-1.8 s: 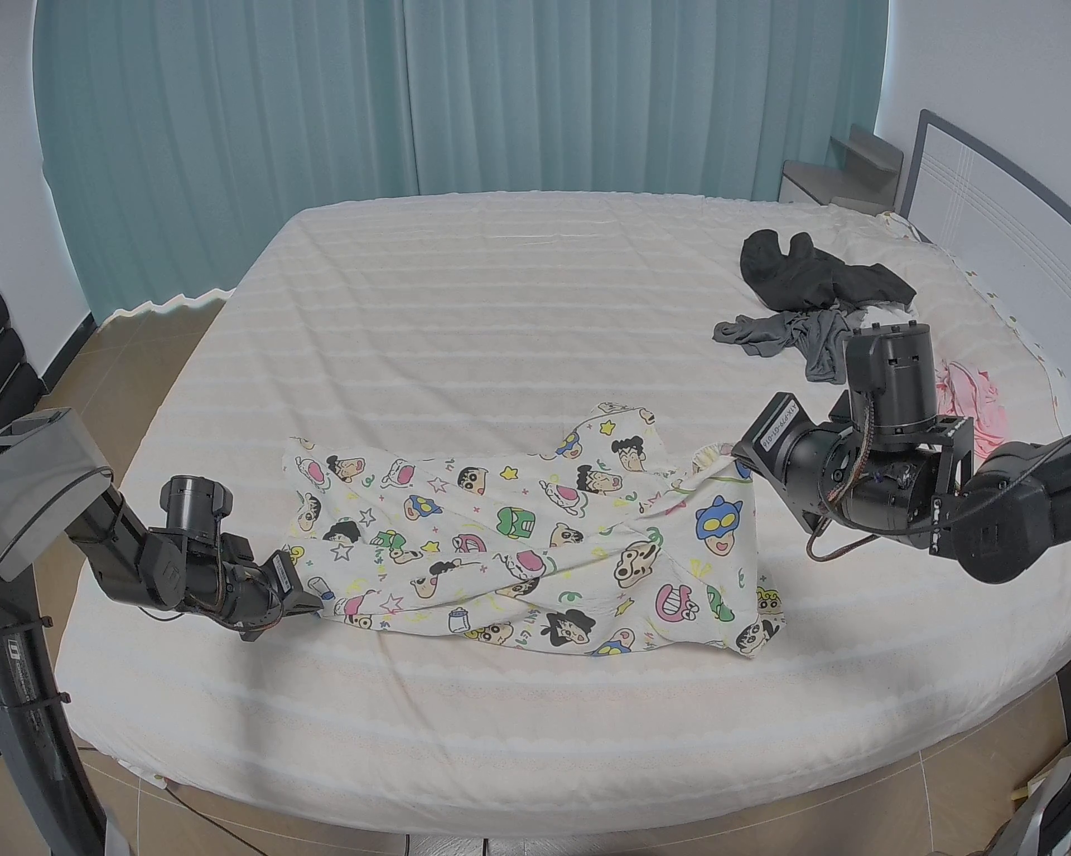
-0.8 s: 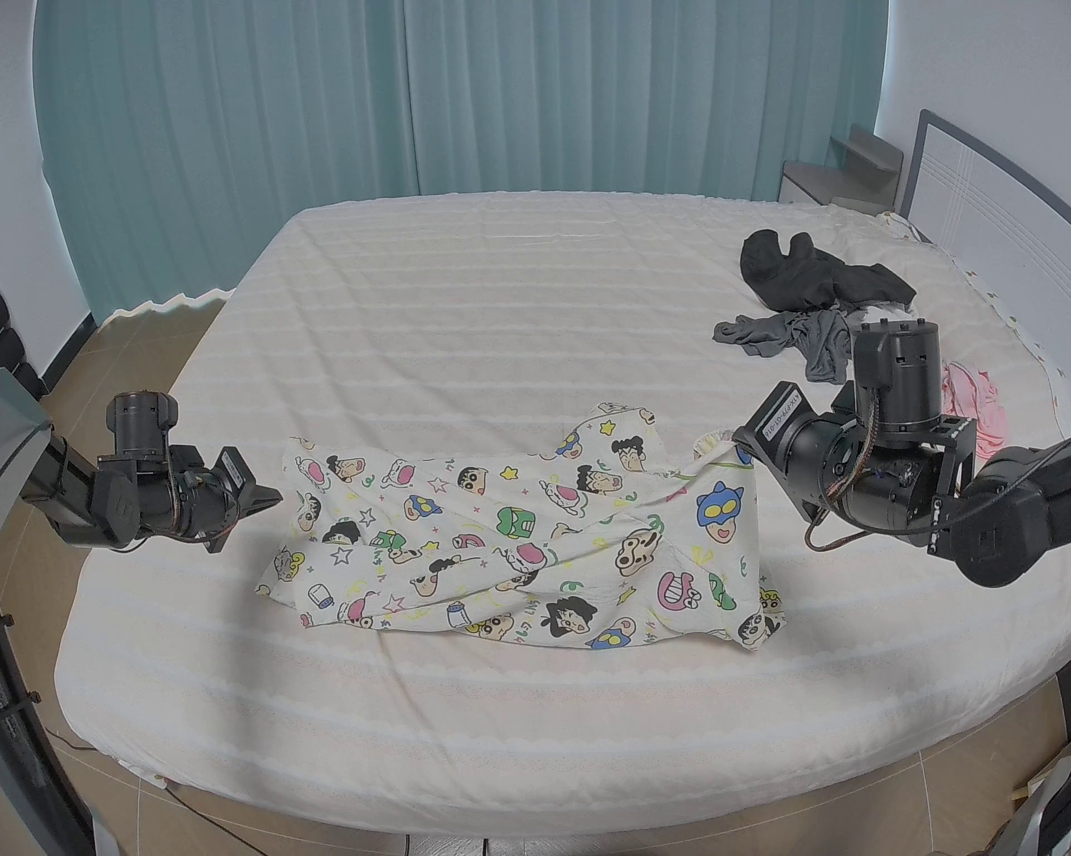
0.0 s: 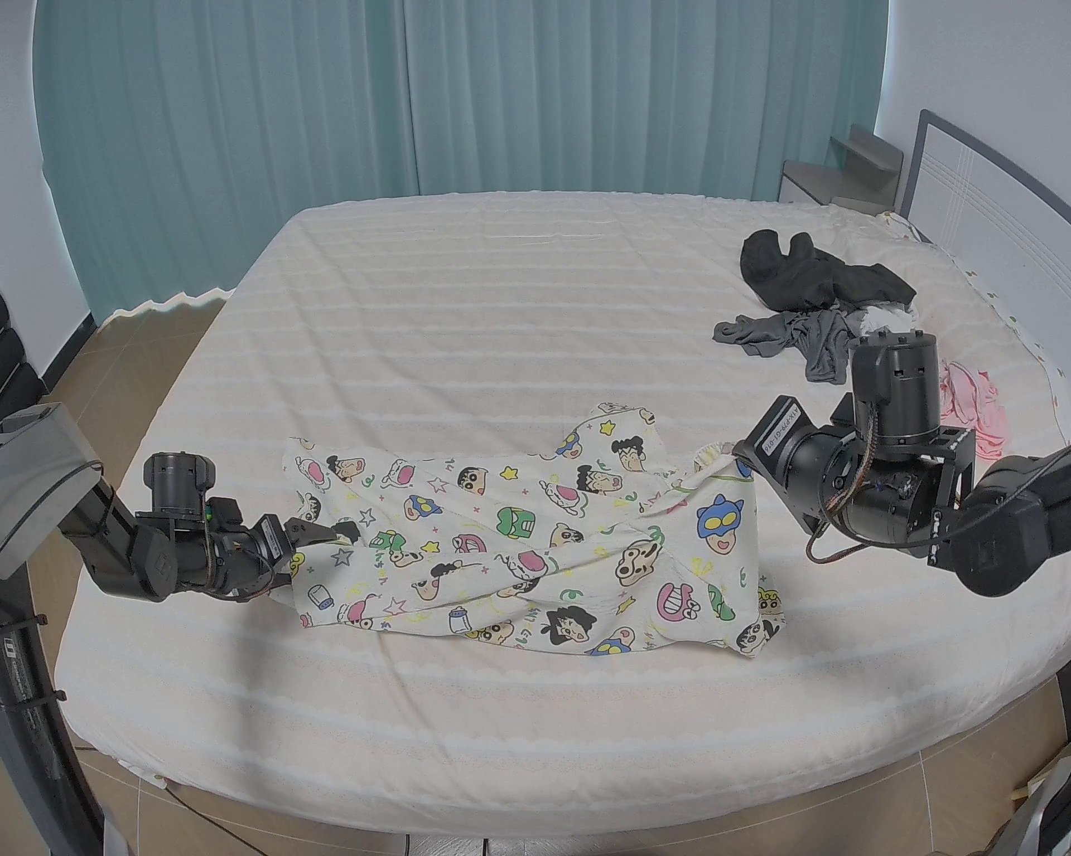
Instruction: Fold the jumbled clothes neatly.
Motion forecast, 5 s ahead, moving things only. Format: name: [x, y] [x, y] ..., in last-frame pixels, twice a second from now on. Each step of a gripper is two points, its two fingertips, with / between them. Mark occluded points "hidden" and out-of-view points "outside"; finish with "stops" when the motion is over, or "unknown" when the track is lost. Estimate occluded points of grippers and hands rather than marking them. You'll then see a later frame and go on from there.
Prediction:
white cartoon-print shirt: [537, 542] [537, 542] [536, 540] [535, 538] [532, 537] [530, 537] [525, 540] [521, 547] [519, 554] stops
robot's left gripper: [286, 573]/[328, 533] [307, 574]/[332, 549] [312, 565]/[314, 563] [293, 517]/[294, 515] [274, 511]/[275, 508] [247, 527]/[249, 524] [228, 541]/[230, 538] [219, 570]/[220, 567] [220, 584]/[222, 581] [223, 620]/[224, 618] [225, 590]/[227, 588]
robot's right gripper: [737, 439]/[740, 442] [738, 438]/[740, 441] [739, 438]/[742, 441] [738, 424]/[741, 427] [744, 423]/[746, 427] [756, 437]/[759, 440] [759, 446]/[762, 449] [763, 473]/[765, 476] [781, 518]/[784, 520] [780, 552]/[782, 554] [767, 525]/[770, 528]

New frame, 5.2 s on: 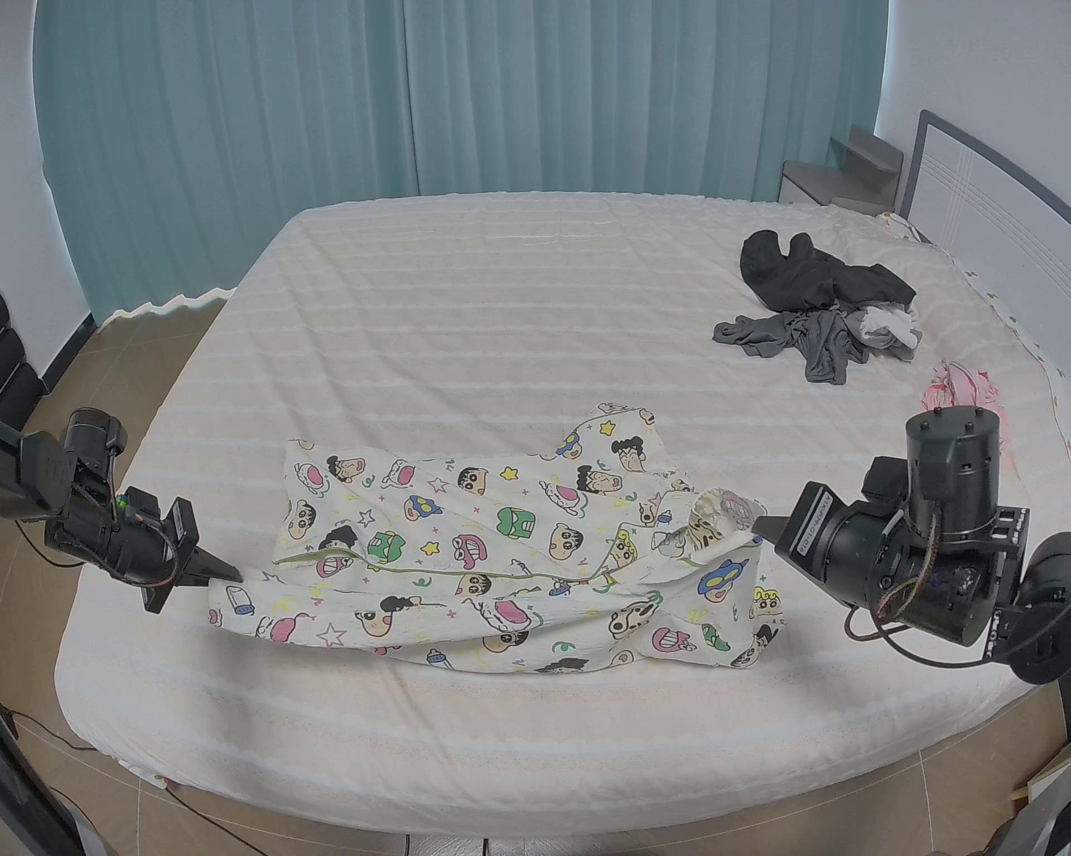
robot's left gripper: [232, 578]/[233, 575] [267, 562]/[269, 559] [281, 554]/[283, 551] [265, 571]/[300, 507] [255, 597]/[282, 526] [245, 624]/[264, 549] [283, 628]/[316, 554] [328, 626]/[365, 555] [334, 615]/[371, 548] [331, 561]/[370, 497] [333, 498]/[375, 438]
robot's right gripper: [758, 513]/[761, 516] [725, 502]/[728, 504] [716, 505]/[719, 507] [710, 512]/[714, 514] [681, 489]/[744, 528] [682, 499]/[745, 540] [815, 471]/[860, 529] [892, 464]/[932, 518] stops

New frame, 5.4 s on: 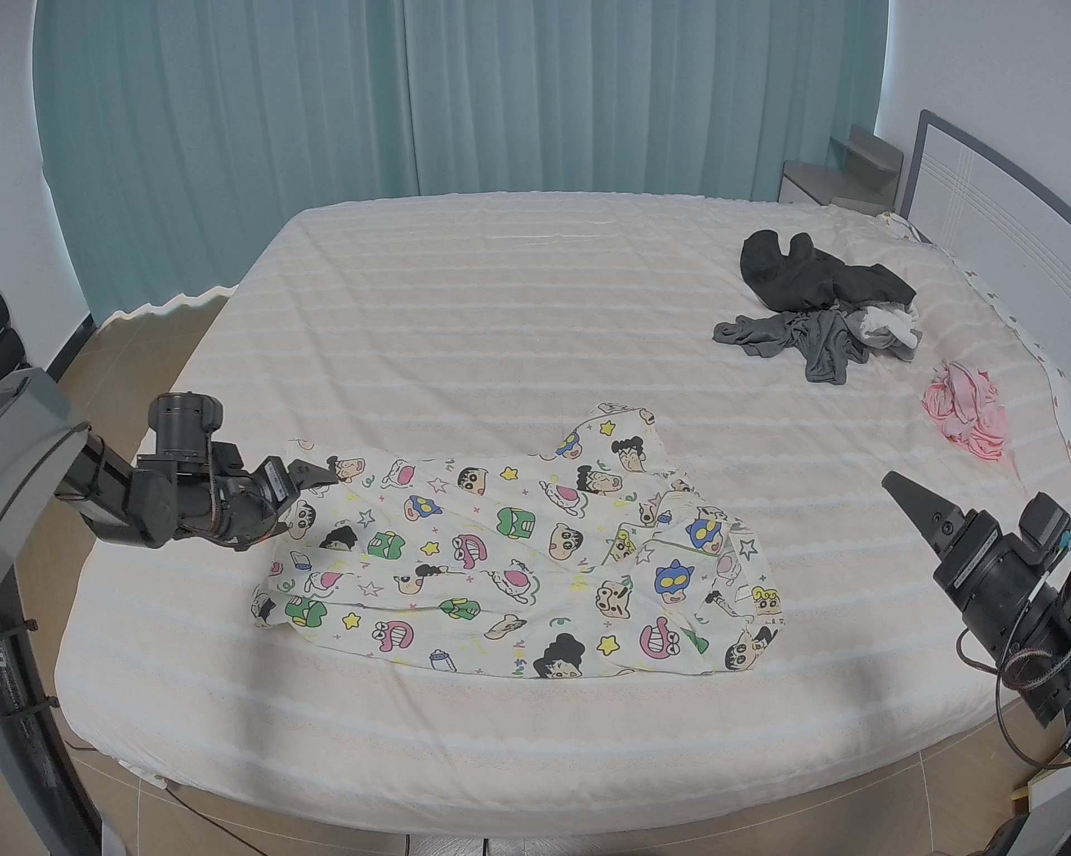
robot's left gripper: [285, 522]/[331, 477] [256, 541]/[301, 505] [272, 565]/[318, 531] [299, 561]/[301, 560] [287, 527]/[289, 526] [284, 500]/[286, 498] [289, 501]/[291, 499] [273, 521]/[307, 486] [260, 547]/[302, 522] [269, 556]/[308, 536] [266, 564]/[306, 550]
robot's right gripper: [897, 468]/[931, 523] [893, 477]/[929, 529] [892, 478]/[928, 530] [889, 482]/[925, 532] stops

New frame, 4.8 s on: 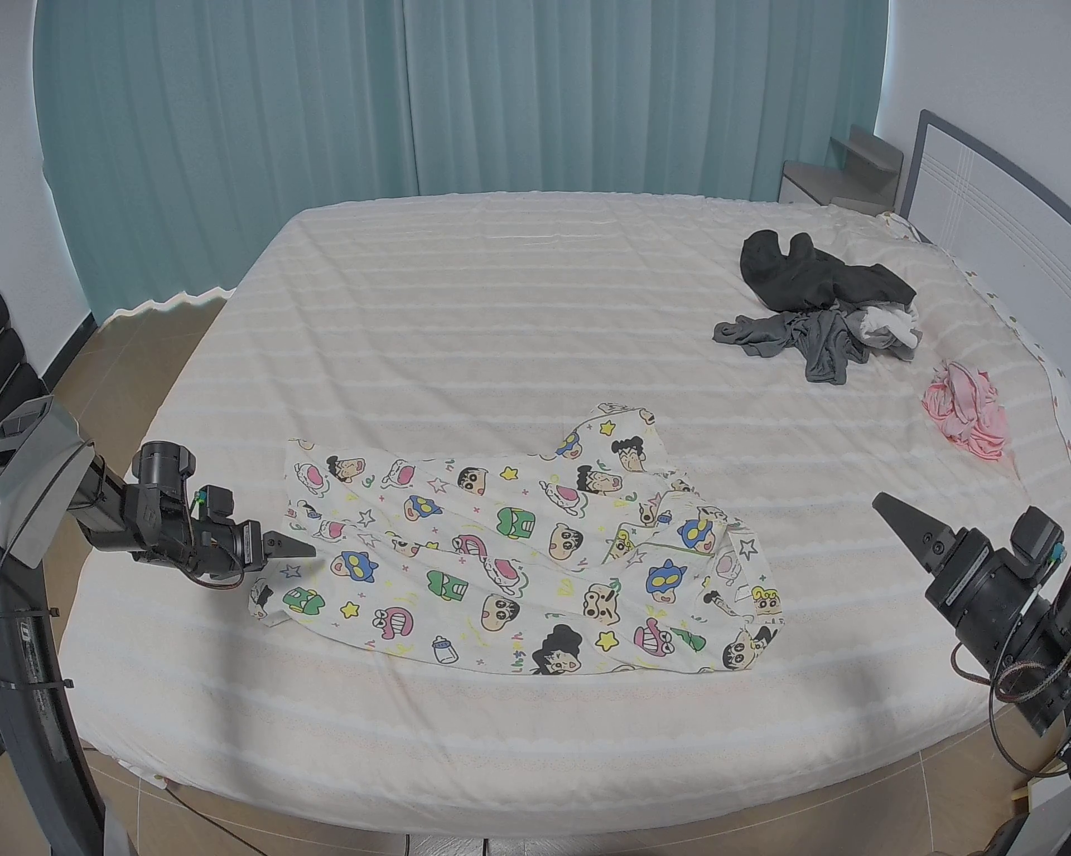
robot's left gripper: [266, 562]/[307, 548] [278, 564]/[285, 561] [269, 592]/[271, 592] [255, 606]/[257, 605] [236, 622]/[269, 600] [230, 641]/[235, 592] [222, 651]/[210, 597] [223, 655]/[211, 602] stops
robot's right gripper: [887, 490]/[923, 539] [887, 489]/[923, 538] [887, 488]/[922, 538] [886, 491]/[920, 540] [847, 502]/[883, 547] [724, 471]/[786, 511] [671, 514]/[735, 541] [680, 533]/[692, 538] [681, 526]/[684, 527] [675, 582]/[678, 582] [672, 643]/[675, 643]

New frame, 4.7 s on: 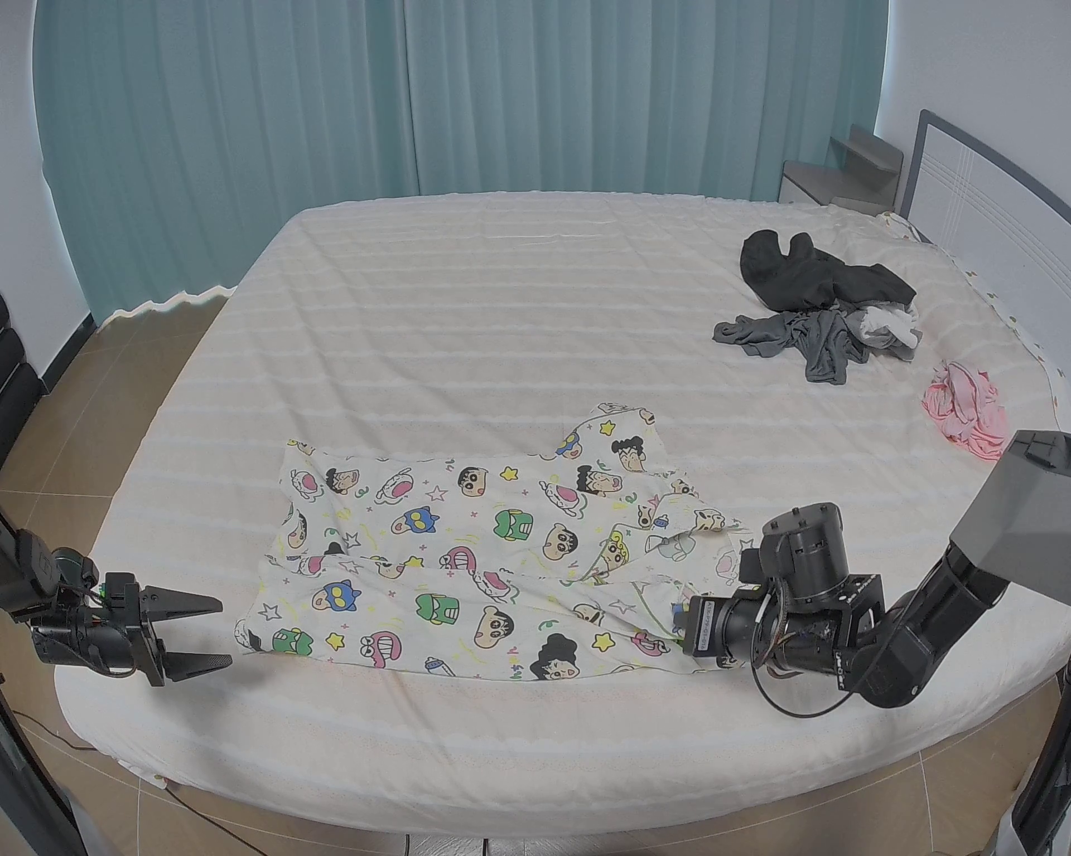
robot's right gripper: [675, 607]/[678, 608] [666, 656]/[677, 656] [638, 636]/[715, 636] [618, 556]/[694, 568] [607, 578]/[681, 588] [612, 568]/[653, 573] [633, 575]/[636, 575] [646, 573]/[656, 574] [615, 556]/[686, 568] [603, 554]/[676, 565] [599, 582]/[674, 590]

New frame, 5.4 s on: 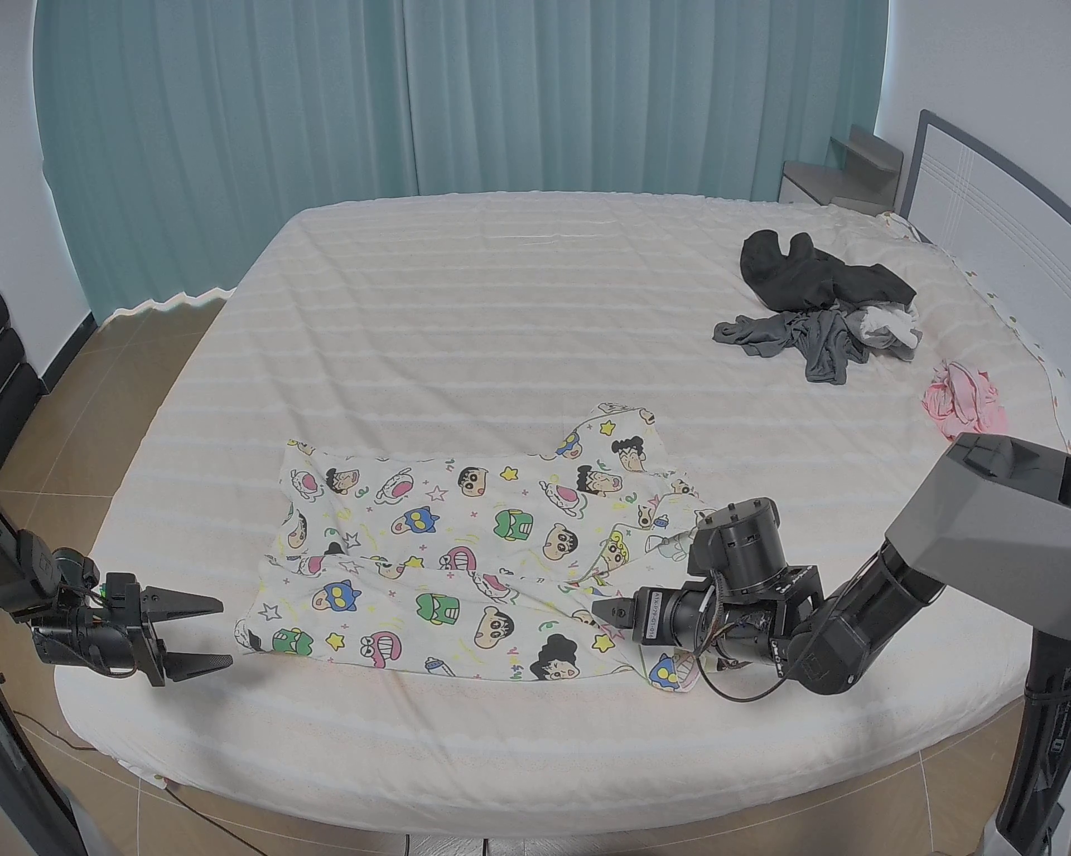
robot's right gripper: [595, 596]/[670, 602] [567, 593]/[643, 597] [537, 626]/[617, 623] [541, 642]/[622, 637] [605, 621]/[680, 624] [639, 588]/[711, 598] [577, 580]/[655, 588] [554, 603]/[630, 609] [613, 589]/[686, 601] [621, 572]/[694, 586] [593, 606]/[671, 624]

